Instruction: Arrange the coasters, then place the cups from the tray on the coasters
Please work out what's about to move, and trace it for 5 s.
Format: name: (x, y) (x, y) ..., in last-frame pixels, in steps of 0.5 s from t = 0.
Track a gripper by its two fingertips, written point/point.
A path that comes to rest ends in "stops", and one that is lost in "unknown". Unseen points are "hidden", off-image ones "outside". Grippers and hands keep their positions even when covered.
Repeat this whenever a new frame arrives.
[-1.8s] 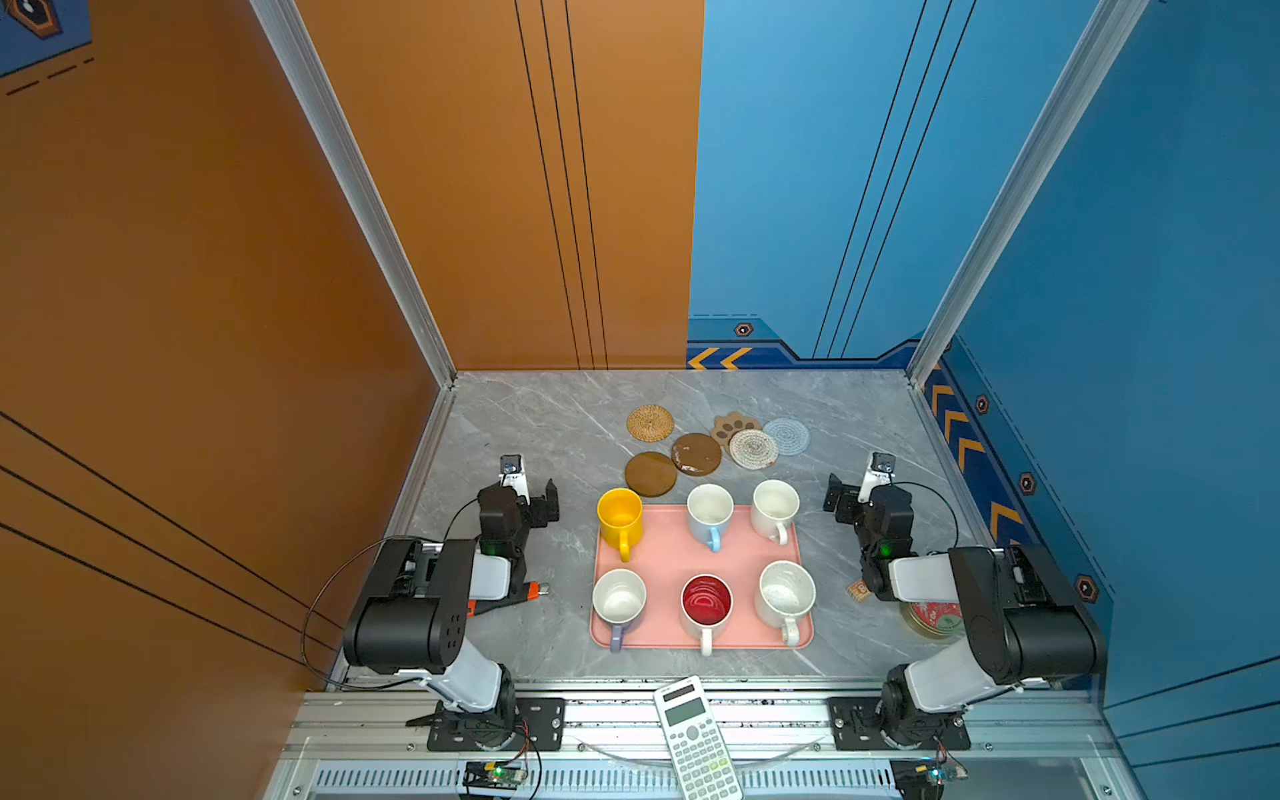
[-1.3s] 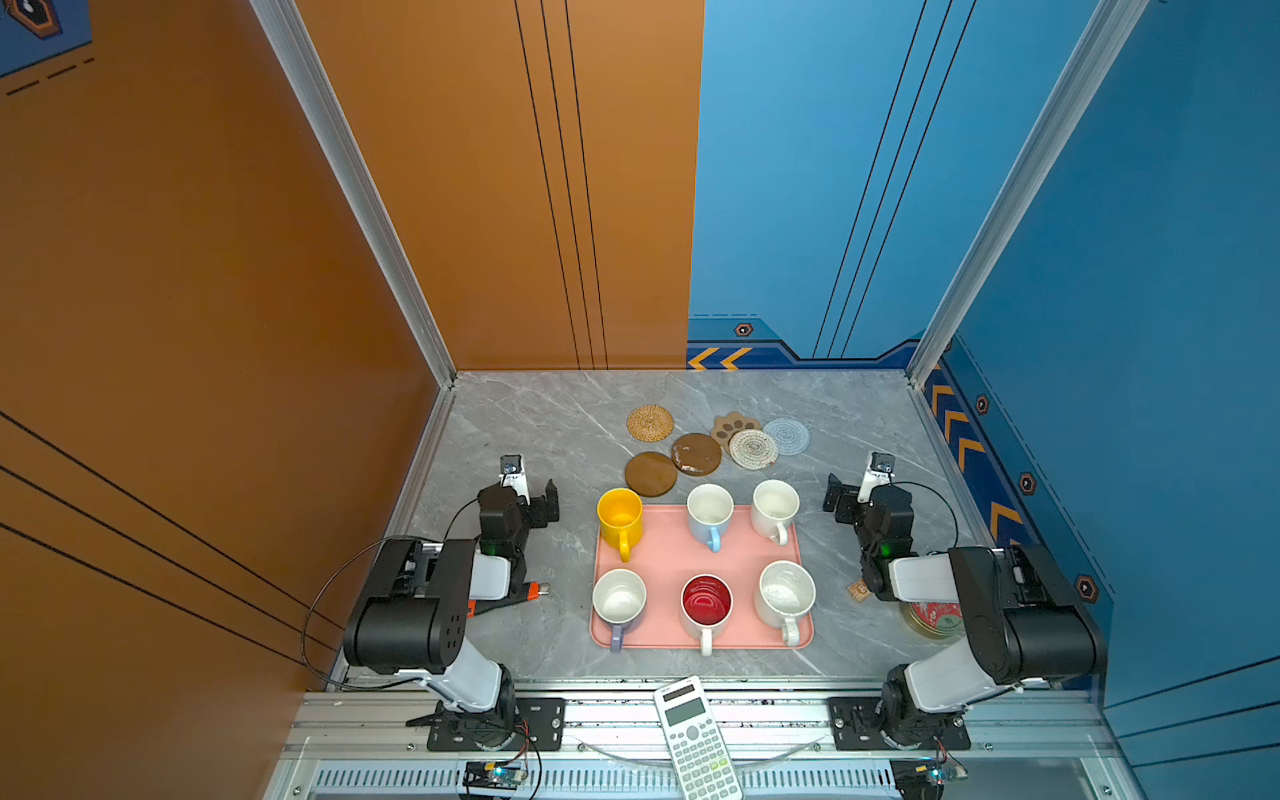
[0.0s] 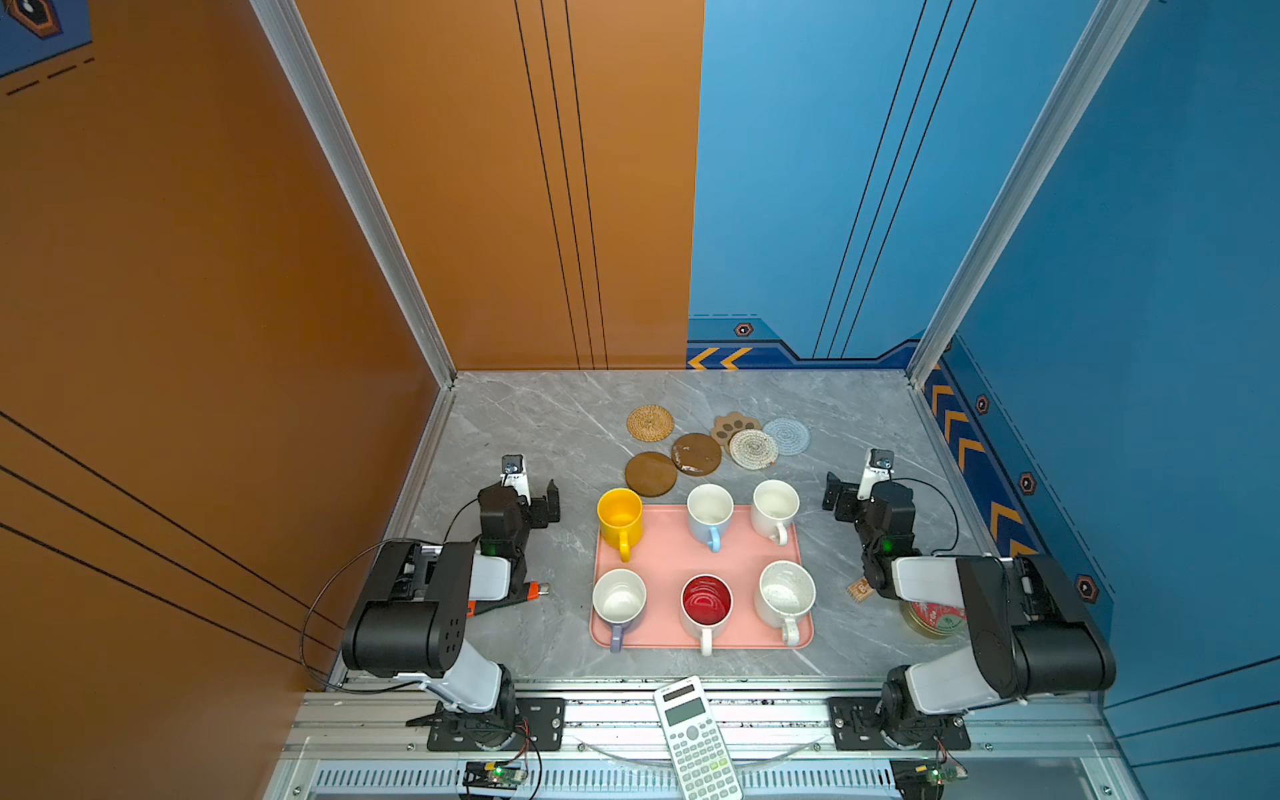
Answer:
light blue round coaster: (786, 436) (786, 436) (786, 436) (786, 436) (786, 436) (791, 439) (808, 452) (821, 464) stops
robot's left gripper: (505, 484)/(553, 483) (510, 453)/(559, 453) (556, 448)/(596, 446) (586, 459)/(624, 456) (587, 467)/(626, 465) (588, 468)/(628, 467) stops
robot's right gripper: (832, 476)/(881, 481) (841, 449)/(894, 456) (813, 426)/(862, 429) (791, 412)/(804, 414) (782, 424)/(787, 425) (790, 433)/(793, 434) (804, 448)/(807, 448) (819, 462)/(821, 463) (829, 466)/(830, 467) (822, 446)/(834, 449) (738, 426)/(773, 427)

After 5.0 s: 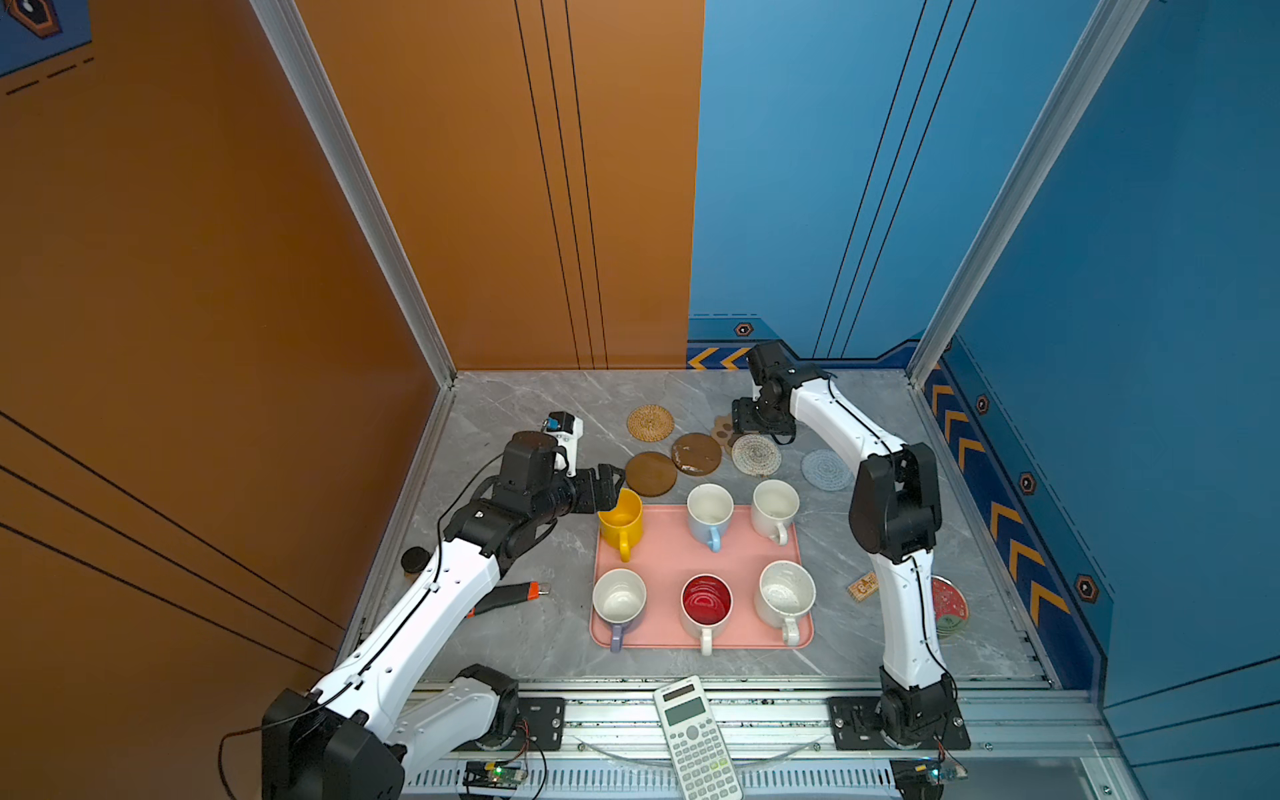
white woven round coaster: (756, 454) (756, 454) (756, 455) (762, 458) (773, 464) (780, 470) (780, 470) (780, 470) (778, 468) (765, 469) (756, 470)
paw-shaped cork coaster: (736, 430) (736, 430) (737, 431) (742, 433) (750, 436) (758, 442) (758, 442) (758, 442) (752, 445) (735, 451) (723, 454)
robot's left gripper: (584, 475)/(625, 476) (580, 476)/(622, 476) (579, 478)/(622, 479) (579, 479)/(621, 480) (579, 479)/(621, 480) (580, 479)/(623, 480) (595, 467)/(636, 469) (628, 449)/(668, 454) (628, 449)/(668, 455) (636, 454)/(672, 459) (680, 422)/(697, 426)
robot's right gripper: (738, 426)/(773, 427) (727, 439)/(762, 436) (730, 447)/(765, 443) (737, 449)/(769, 448) (748, 455)/(775, 455) (758, 461)/(785, 463) (760, 458)/(788, 460) (771, 421)/(799, 430) (757, 430)/(780, 440) (731, 439)/(746, 445) (733, 427)/(757, 435)

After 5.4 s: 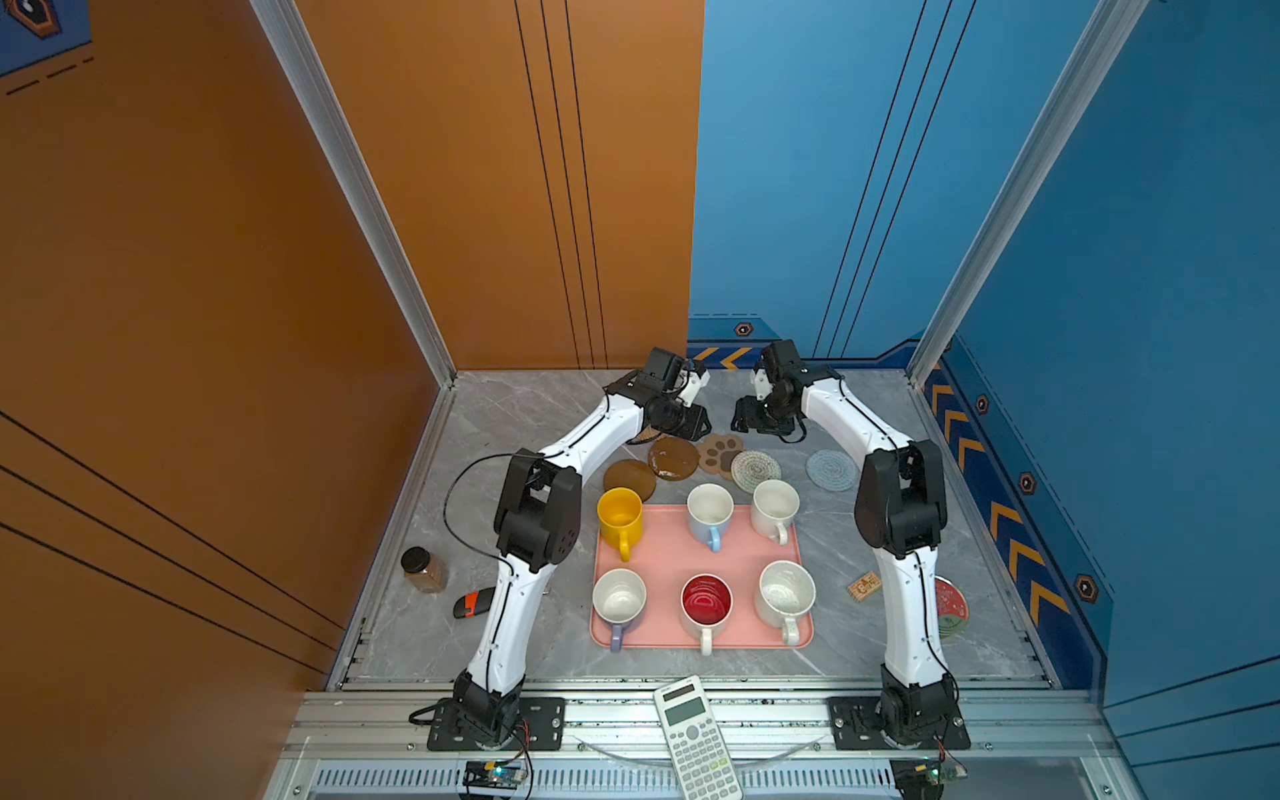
white woven round coaster: (756, 470) (756, 470) (757, 470) (767, 470) (773, 470) (778, 470) (779, 471) (781, 470) (788, 462) stops
robot's left gripper: (699, 426)/(712, 430) (729, 439)/(734, 441) (729, 456)/(730, 456) (724, 455)/(724, 455) (723, 455)/(724, 456) (722, 455)/(723, 455) (721, 454)/(722, 454) (724, 454)/(724, 454) (725, 443)/(725, 443) (684, 414)/(686, 414) (624, 449)/(656, 465)
robot's right gripper: (735, 426)/(762, 428) (758, 450)/(764, 451) (765, 464)/(766, 465) (776, 464)/(777, 464) (787, 462)/(788, 462) (796, 449)/(797, 449) (783, 465)/(784, 465) (792, 465)/(793, 465) (795, 455)/(795, 455) (783, 436)/(784, 437) (749, 427)/(771, 431)

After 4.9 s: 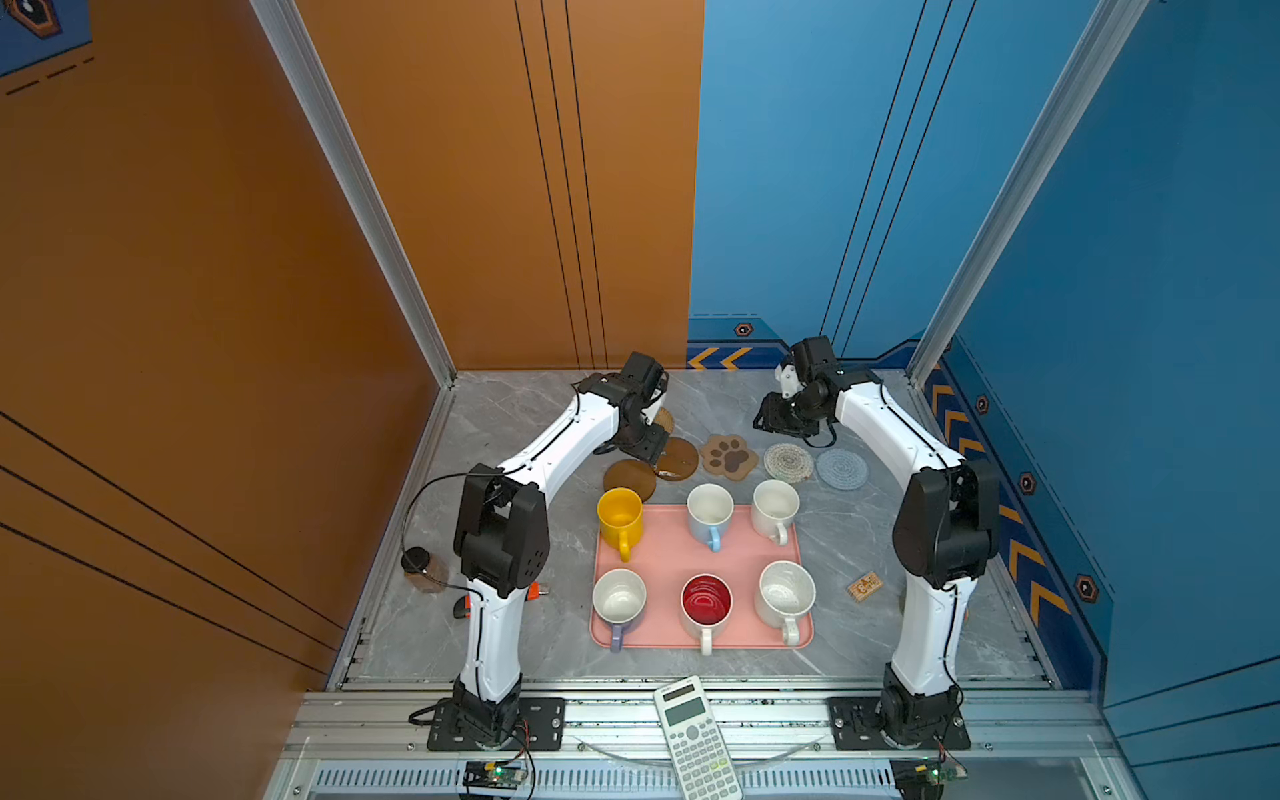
brown wooden round coaster: (630, 480) (630, 480) (629, 480) (618, 477) (600, 469) (585, 460) stops
robot's left gripper: (626, 439)/(656, 454) (620, 462)/(656, 482) (621, 466)/(656, 486) (613, 469)/(646, 486) (595, 461)/(627, 474) (580, 451)/(612, 461) (575, 450)/(606, 458) (581, 431)/(615, 439) (659, 417)/(693, 431) (677, 442)/(710, 455) (675, 450)/(708, 463)

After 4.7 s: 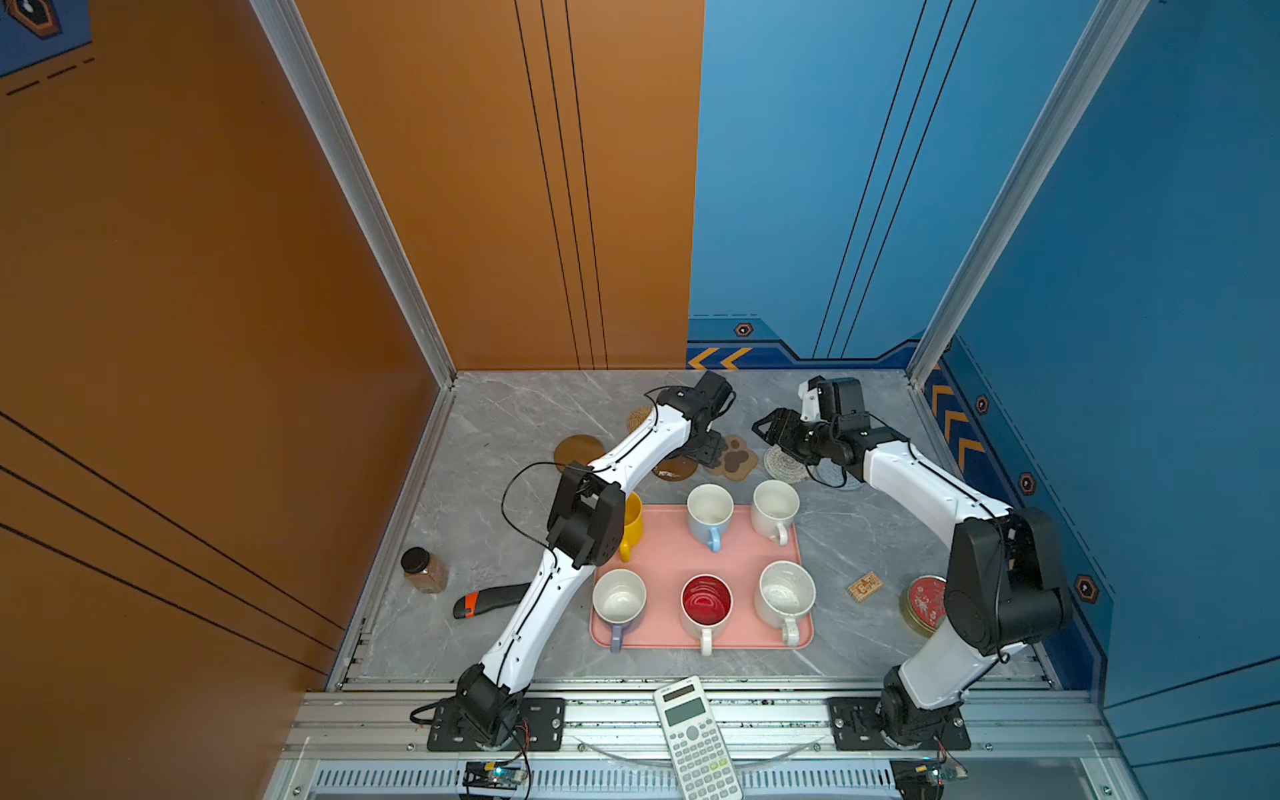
brown wooden round coaster: (674, 458) (674, 458) (672, 459) (666, 461) (654, 462) (639, 462) (626, 462) stops
robot's left gripper: (677, 444)/(710, 458) (673, 449)/(706, 461) (664, 447)/(698, 457) (664, 447)/(697, 456) (647, 451)/(680, 459) (630, 452)/(663, 460) (615, 451)/(648, 459) (612, 438)/(646, 446) (639, 390)/(661, 393) (653, 407)/(661, 407) (658, 420)/(659, 420)

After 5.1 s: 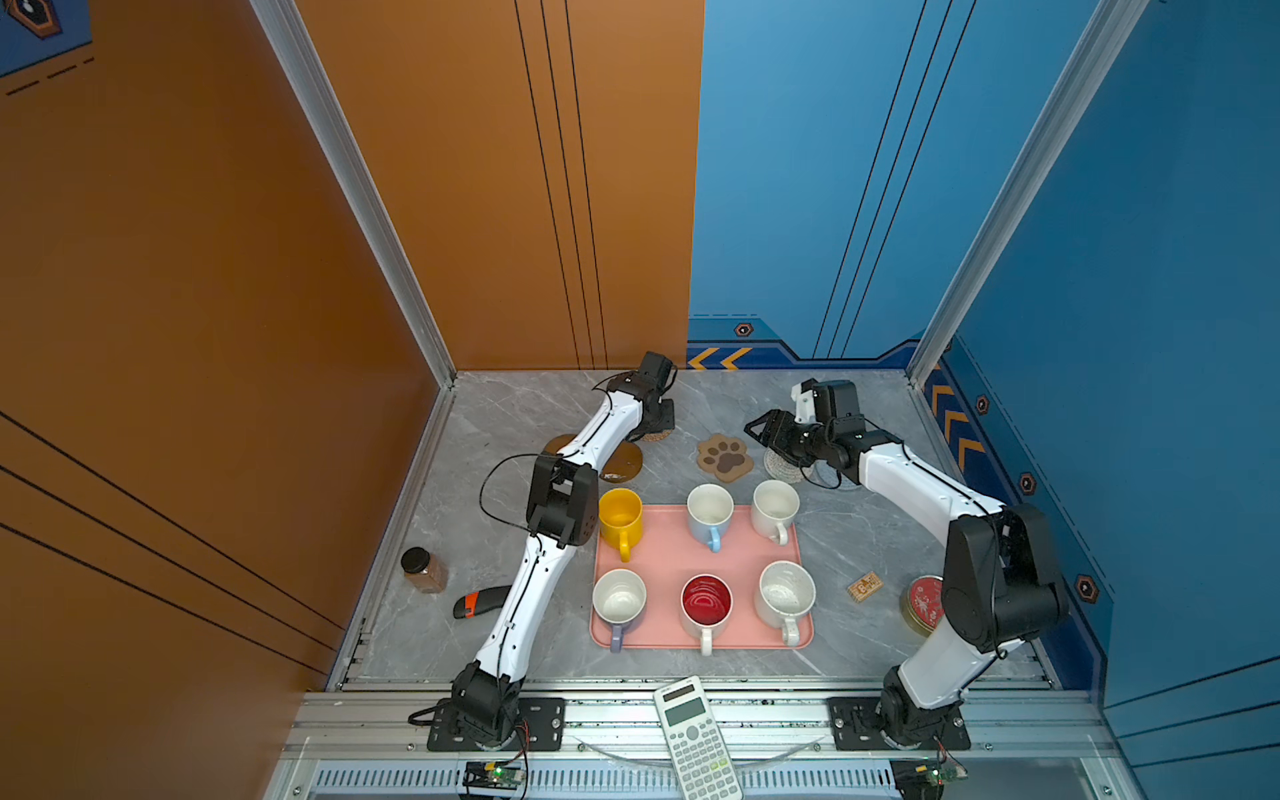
tan rattan round coaster: (650, 426) (652, 430) (663, 447) (669, 457) stops
robot's left gripper: (658, 425)/(659, 425) (664, 429)/(665, 429) (679, 445)/(680, 445) (684, 455)/(685, 455) (686, 459)/(687, 459) (686, 459)/(687, 459) (678, 451)/(681, 451) (681, 420)/(684, 420) (669, 393)/(672, 393) (648, 421)/(650, 421) (637, 437)/(640, 437)
robot's right gripper: (748, 429)/(768, 442) (748, 429)/(769, 442) (748, 429)/(769, 442) (748, 430)/(769, 443) (747, 431)/(767, 445) (748, 432)/(768, 445) (751, 431)/(770, 445) (811, 434)/(819, 441) (837, 450)/(837, 451) (845, 465)/(846, 466) (841, 466)/(841, 466)

